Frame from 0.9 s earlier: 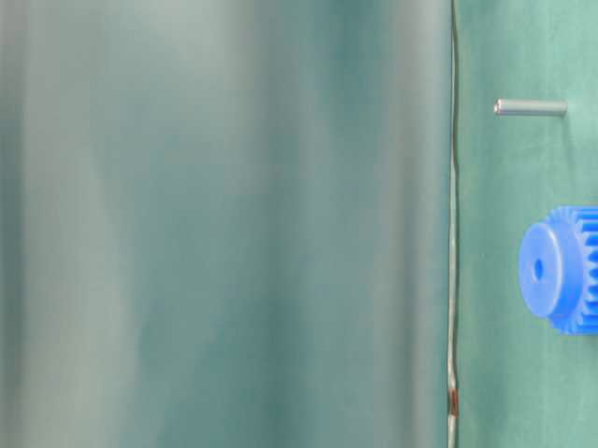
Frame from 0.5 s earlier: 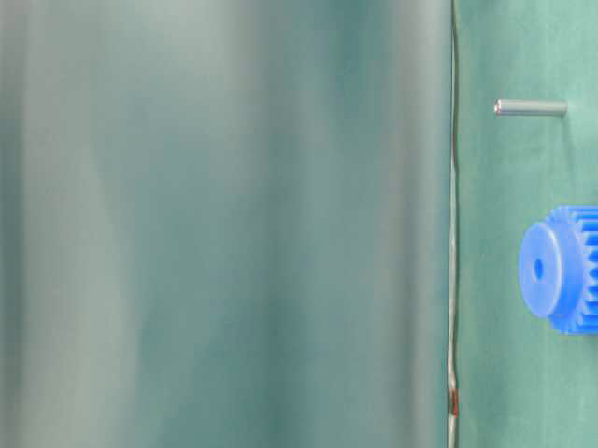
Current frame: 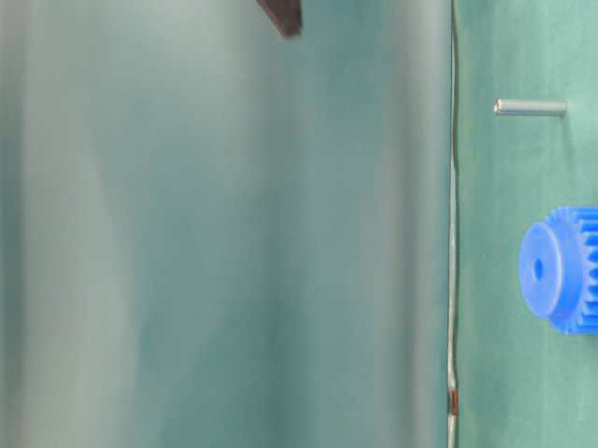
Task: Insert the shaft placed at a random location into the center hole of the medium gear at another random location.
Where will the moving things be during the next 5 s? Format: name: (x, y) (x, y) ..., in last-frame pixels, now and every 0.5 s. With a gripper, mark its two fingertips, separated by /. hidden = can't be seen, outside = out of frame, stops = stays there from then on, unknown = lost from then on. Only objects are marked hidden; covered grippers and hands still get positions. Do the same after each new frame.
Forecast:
metal shaft: (531, 107) (531, 107) (531, 107) (524, 109) (508, 113) (492, 117) (420, 124) (421, 123) (436, 126) (441, 158) (449, 245)
black robot gripper: (292, 36)/(286, 31) (418, 114)/(397, 105) (473, 119)/(448, 110) (499, 123)/(475, 114) (482, 124)/(468, 118) (465, 126)/(461, 122) (395, 134)/(391, 131) (396, 133)/(392, 130) (407, 137)/(403, 133) (410, 170)/(406, 166) (419, 257)/(414, 253)

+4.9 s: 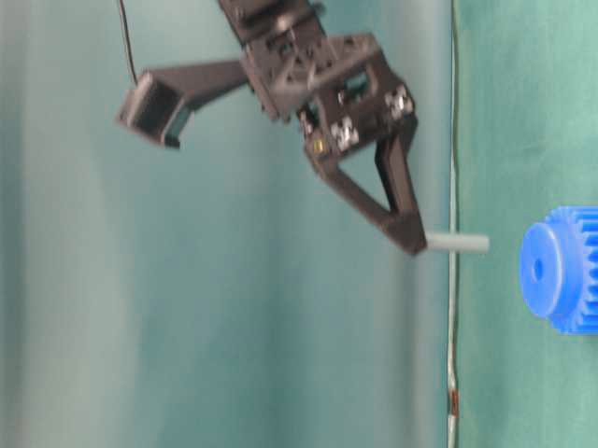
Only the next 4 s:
metal shaft: (448, 242) (453, 259) (466, 272) (488, 272) (494, 272) (472, 271) (521, 271) (554, 269) (562, 268)
black robot gripper: (418, 253)/(413, 249) (423, 272)/(418, 267) (436, 286)/(431, 281) (458, 287)/(453, 283) (463, 289)/(458, 284) (443, 287)/(438, 282) (491, 287)/(486, 282) (525, 284)/(520, 279) (532, 283)/(527, 278)

